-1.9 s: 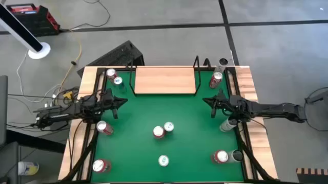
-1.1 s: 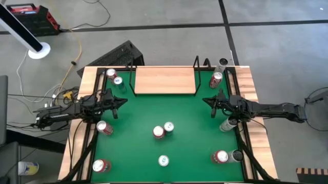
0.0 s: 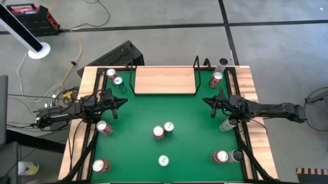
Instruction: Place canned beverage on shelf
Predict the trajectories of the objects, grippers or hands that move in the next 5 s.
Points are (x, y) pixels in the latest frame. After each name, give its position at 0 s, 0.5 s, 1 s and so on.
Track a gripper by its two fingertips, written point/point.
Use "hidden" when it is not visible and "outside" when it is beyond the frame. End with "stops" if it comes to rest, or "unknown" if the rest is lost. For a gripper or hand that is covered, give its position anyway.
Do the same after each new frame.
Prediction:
robot's left gripper: (128, 101)/(128, 101) (128, 100)/(128, 100) (126, 93)/(126, 93) (123, 88)/(123, 88) (135, 89)/(135, 89) (143, 86)/(144, 87) (147, 83)/(148, 86) (147, 83)/(149, 88) (147, 82)/(149, 87) (144, 78)/(147, 83) (142, 76)/(145, 80)
robot's right gripper: (202, 100)/(203, 99) (202, 100)/(203, 99) (202, 98)/(203, 98) (204, 86)/(204, 86) (208, 87)/(208, 87) (224, 117)/(225, 115) (224, 124)/(232, 122) (226, 129)/(234, 130) (231, 135)/(237, 133) (220, 125)/(218, 116) (227, 129)/(220, 119)

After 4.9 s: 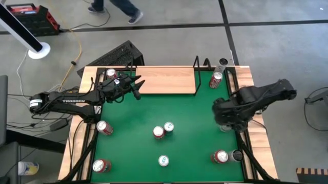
robot's right gripper: (227, 126)/(220, 117) (227, 135)/(221, 124) (231, 129)/(236, 120) (230, 126)/(238, 119) (231, 125)/(239, 119) (230, 126)/(238, 119) (230, 125)/(238, 119) (230, 126)/(240, 121) (230, 125)/(240, 121) (228, 122)/(238, 118) (226, 123)/(235, 118)

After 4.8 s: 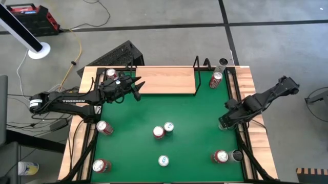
silver can with black lid: (227, 122) (221, 120) (211, 113) (190, 91) (183, 76) (186, 74) (187, 75) stops
robot's right gripper: (226, 122)/(236, 118) (226, 124)/(235, 119) (212, 114)/(220, 109) (189, 91)/(192, 83) (185, 78)/(184, 69) (190, 77)/(189, 68) (190, 78)/(189, 69) (189, 79)/(189, 70) (190, 79)/(190, 68) (193, 79)/(193, 68) (186, 86)/(187, 81)

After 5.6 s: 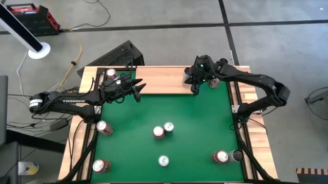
silver can with black lid: (188, 77) (188, 75) (189, 71) (189, 70) (189, 70) (189, 70) (189, 70) (188, 67) (188, 66) stops
robot's right gripper: (184, 82)/(184, 82) (186, 77)/(186, 76) (189, 72)/(189, 72) (190, 74)/(190, 74) (193, 69)/(193, 69) (193, 71)/(193, 71) (190, 72)/(190, 72) (190, 69)/(190, 68) stops

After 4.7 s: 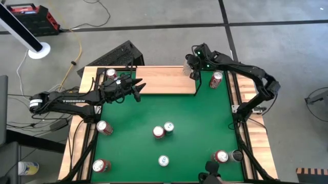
slim teal can: (120, 85) (120, 85) (120, 85) (120, 85) (120, 85) (120, 85) (120, 85) (118, 83) (127, 82) (146, 82) (155, 82)
robot's left gripper: (143, 79)/(146, 83) (144, 80)/(147, 84) (136, 81)/(139, 86) (115, 75)/(119, 78) (114, 76)/(123, 79) (116, 79)/(126, 82) (116, 81)/(123, 85) (116, 80)/(121, 83) (115, 70)/(120, 75) (150, 67)/(152, 74) (154, 74)/(155, 81)
robot's right gripper: (189, 66)/(189, 66) (189, 68)/(190, 68) (183, 85)/(183, 85) (183, 96)/(183, 96) (192, 92)/(192, 91) (194, 87)/(194, 86) (192, 85)/(192, 84) (191, 83)/(191, 83) stops

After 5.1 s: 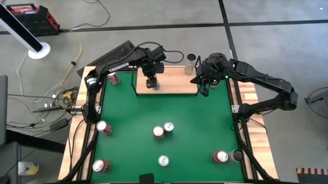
slim teal can: (155, 82) (154, 82) (154, 82) (154, 82) hidden hidden hidden (154, 79) (157, 77) (161, 76) (165, 76)
robot's left gripper: (153, 76)/(154, 82) (153, 75)/(154, 83) (153, 70)/(155, 80) (138, 60)/(141, 70) (129, 67)/(132, 73) (130, 72)/(130, 72) stops
robot's right gripper: (190, 82)/(190, 82) (189, 81)/(189, 81) (185, 79)/(185, 78) (159, 82)/(159, 82) (146, 84)/(146, 84) (148, 81)/(148, 81) (152, 78)/(152, 78) (147, 77)/(147, 77) (150, 72)/(151, 72) (156, 72)/(156, 72) (162, 70)/(162, 70)

